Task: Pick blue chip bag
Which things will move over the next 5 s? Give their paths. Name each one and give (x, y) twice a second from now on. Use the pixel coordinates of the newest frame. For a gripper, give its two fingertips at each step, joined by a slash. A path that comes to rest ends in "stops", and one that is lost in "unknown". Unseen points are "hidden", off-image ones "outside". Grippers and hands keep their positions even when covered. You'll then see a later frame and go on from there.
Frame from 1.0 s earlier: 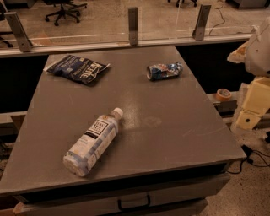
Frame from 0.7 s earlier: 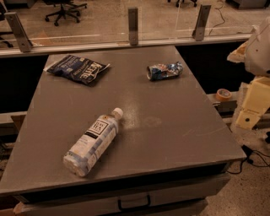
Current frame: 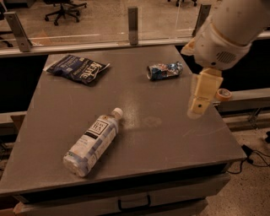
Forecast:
blue chip bag: (78, 69) (78, 69) (78, 69) (78, 69) (78, 69) (78, 69) (78, 69) (77, 68) (76, 66) (77, 53) (77, 39)
robot gripper with yellow fingers: (194, 116)/(190, 108) (142, 99)/(139, 91) (123, 92)/(120, 84) (116, 90)/(114, 82) (96, 85)/(96, 77) (81, 82)/(83, 73) (73, 82)/(78, 71) (74, 80)/(79, 72) (78, 75)/(81, 71) (82, 61)/(84, 57) (86, 47)/(88, 44)

